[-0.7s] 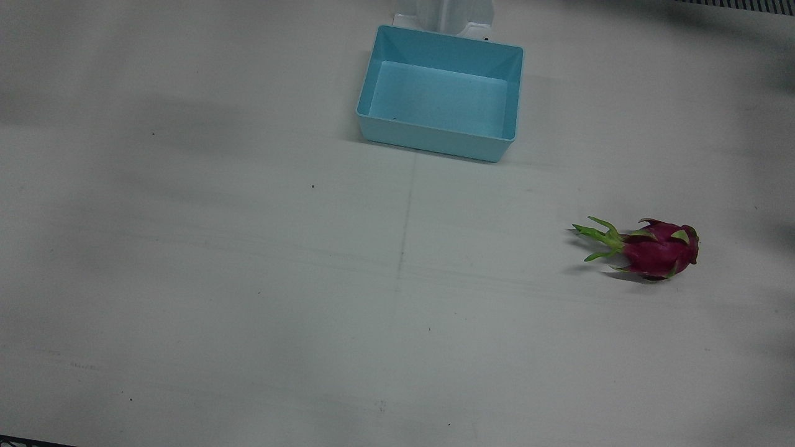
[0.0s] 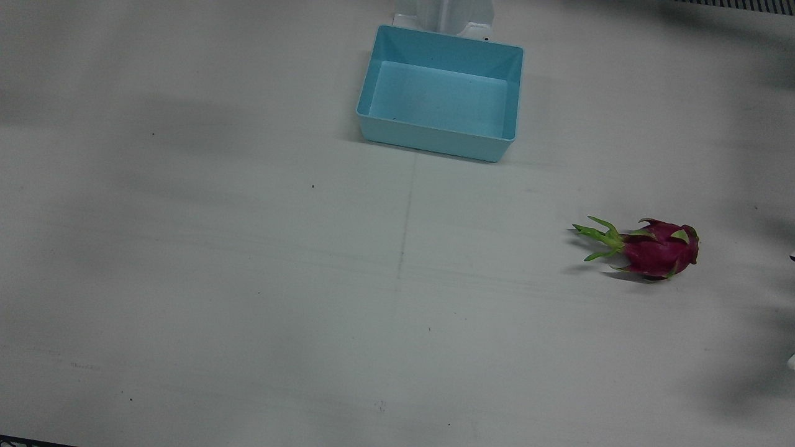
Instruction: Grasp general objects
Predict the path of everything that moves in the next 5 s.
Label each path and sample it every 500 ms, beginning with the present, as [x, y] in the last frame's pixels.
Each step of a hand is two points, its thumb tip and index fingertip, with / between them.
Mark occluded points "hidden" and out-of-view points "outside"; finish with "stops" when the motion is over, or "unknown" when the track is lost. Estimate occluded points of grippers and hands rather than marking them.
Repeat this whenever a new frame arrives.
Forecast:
pink dragon fruit: [651, 248] [651, 248] [651, 248] [645, 248] [638, 247] [634, 242] [633, 231] [626, 221] [614, 180] [602, 139] [547, 91]
white five-fingered robot hand: outside outside [707, 230]/[662, 309] [694, 224]/[646, 299] [676, 217]/[624, 286] [665, 207]/[614, 271] [660, 193]/[619, 254] [641, 196]/[616, 246] [632, 157]/[599, 204] [622, 118]/[582, 161] [574, 78]/[524, 110]

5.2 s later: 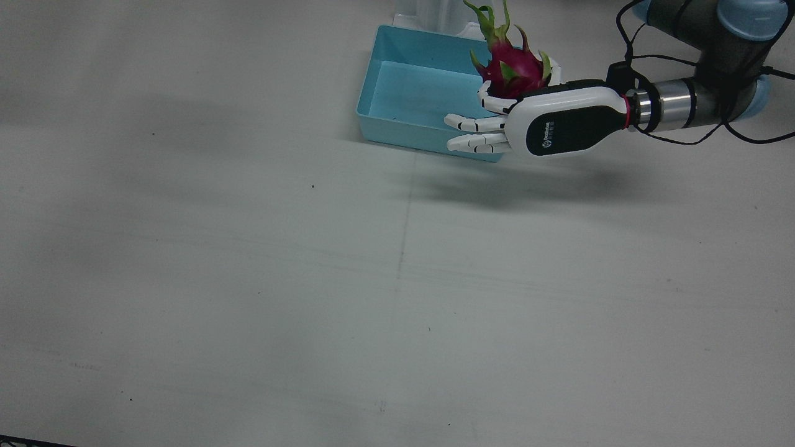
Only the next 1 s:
pink dragon fruit: [512, 66] [487, 59] [463, 53]
white five-fingered robot hand: [543, 57]/[487, 82] [517, 43]/[461, 76] [492, 28]/[436, 70]

